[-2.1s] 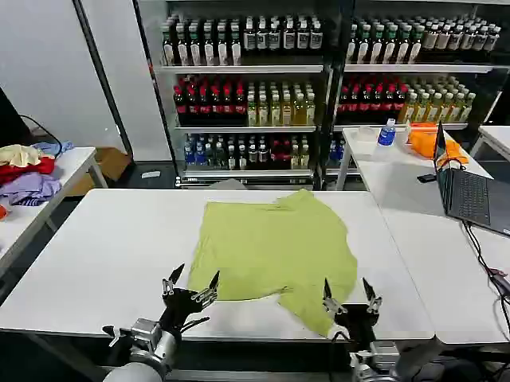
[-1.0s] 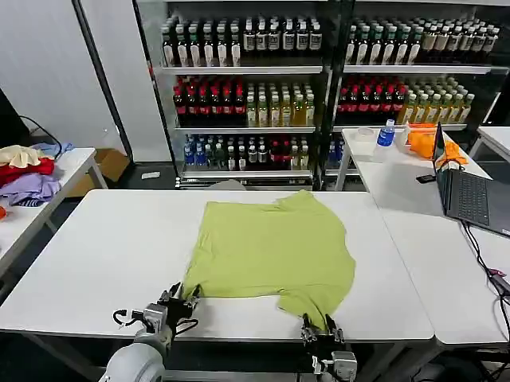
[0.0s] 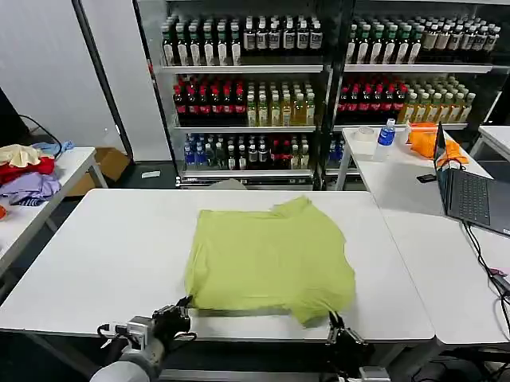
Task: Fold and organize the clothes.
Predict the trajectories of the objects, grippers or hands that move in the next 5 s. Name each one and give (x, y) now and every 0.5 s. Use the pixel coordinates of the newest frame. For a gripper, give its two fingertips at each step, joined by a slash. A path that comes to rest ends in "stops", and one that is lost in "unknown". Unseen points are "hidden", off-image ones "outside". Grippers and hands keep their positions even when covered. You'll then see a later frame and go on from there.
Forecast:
lime green T-shirt: (273, 262) (273, 257) (274, 252) (274, 251) (274, 251) (274, 251) (274, 251) (273, 250) (271, 255) (270, 268) (269, 277)
robot's left gripper: (191, 298)/(192, 298) (192, 285)/(193, 285) (197, 271)/(197, 271) (194, 264)/(211, 268) (188, 262)/(213, 267) (184, 270)/(210, 275) (196, 277)/(200, 277) (198, 278)/(199, 278) (195, 282)/(196, 282) (178, 297)/(204, 301) (166, 303)/(194, 308)
robot's right gripper: (336, 301)/(336, 301) (345, 279)/(345, 279) (341, 264)/(341, 264) (325, 260)/(343, 256) (320, 263)/(347, 255) (333, 273)/(361, 269) (342, 284)/(345, 284) (338, 285)/(338, 285) (338, 291)/(338, 291) (332, 308)/(362, 307) (343, 303)/(375, 301)

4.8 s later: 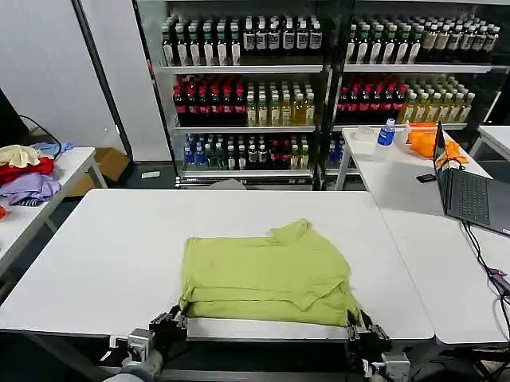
lime green T-shirt: (269, 277) (269, 277) (269, 277) (267, 277) (264, 277) (261, 277) (261, 275) (260, 275) (260, 282) (261, 288) (262, 290)
robot's left gripper: (172, 305)/(200, 310) (156, 289)/(185, 293) (169, 253)/(194, 257) (182, 235)/(205, 239) (193, 240)/(194, 240) (193, 244)/(194, 244) (192, 236)/(193, 236) (192, 235)/(193, 235) (190, 251)/(191, 251) (191, 264)/(192, 264) (176, 266)/(201, 272)
robot's right gripper: (338, 311)/(369, 309) (338, 282)/(369, 279) (315, 242)/(340, 240) (303, 219)/(327, 219) (304, 220)/(304, 220) (299, 223)/(299, 223) (303, 212)/(303, 212) (309, 212)/(309, 212) (322, 236)/(322, 236) (323, 261)/(323, 261) (306, 272)/(333, 269)

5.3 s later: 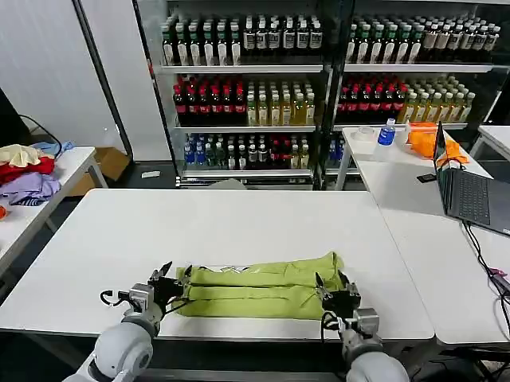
lime green T-shirt: (262, 290) (262, 290) (265, 290) (249, 288) (214, 280) (206, 277) (218, 280) (226, 281) stops
robot's left gripper: (170, 265)/(196, 269) (189, 281)/(192, 281) (190, 287)/(191, 287) (176, 279)/(176, 279) (126, 247)/(127, 247) (157, 230)/(158, 230) (215, 243)/(215, 243) (235, 262)/(254, 252) (205, 258)/(226, 250) (181, 267)/(202, 261) (200, 273)/(204, 271)
robot's right gripper: (314, 274)/(342, 271) (324, 280)/(354, 277) (334, 283)/(365, 282) (338, 282)/(370, 282) (338, 276)/(370, 276) (338, 272)/(370, 272) (337, 271)/(369, 270) (338, 267)/(370, 266) (337, 264)/(369, 264) (341, 265)/(373, 265) (348, 266)/(381, 266)

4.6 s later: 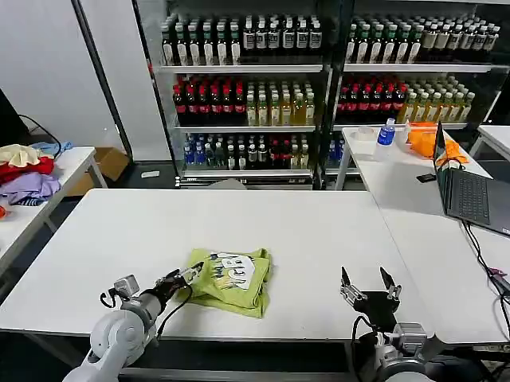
lime green T-shirt: (227, 282) (227, 282) (200, 272) (173, 263) (115, 236) (146, 249) (204, 255) (249, 257) (259, 258) stops
robot's left gripper: (183, 271)/(203, 264) (204, 272)/(204, 272) (209, 272)/(209, 272) (184, 255)/(185, 254) (103, 205)/(103, 205) (173, 243)/(173, 243) (238, 249)/(239, 250) (271, 235)/(296, 244) (240, 224)/(266, 229) (191, 228)/(217, 230) (182, 232)/(209, 233)
robot's right gripper: (342, 265)/(375, 265) (348, 267)/(381, 267) (354, 270)/(388, 271) (364, 271)/(399, 272) (366, 265)/(401, 267) (364, 266)/(400, 267) (368, 267)/(405, 268) (366, 263)/(402, 263) (345, 254)/(377, 255) (303, 239)/(326, 244) (295, 241)/(295, 241)

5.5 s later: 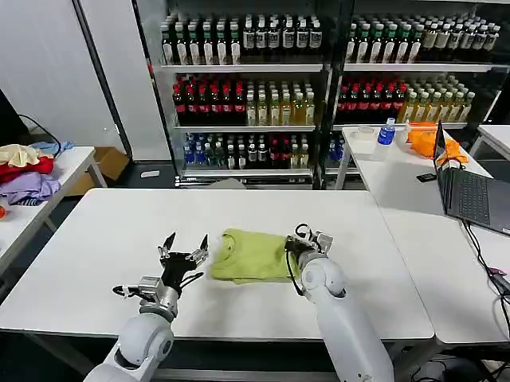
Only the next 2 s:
robot's left gripper: (180, 235)/(207, 236) (177, 238)/(204, 241) (177, 239)/(205, 242) (177, 244)/(205, 251) (182, 250)/(210, 257)
robot's right gripper: (278, 233)/(299, 238) (286, 226)/(309, 226) (306, 235)/(333, 231) (335, 249)/(367, 247) (343, 242)/(375, 240)

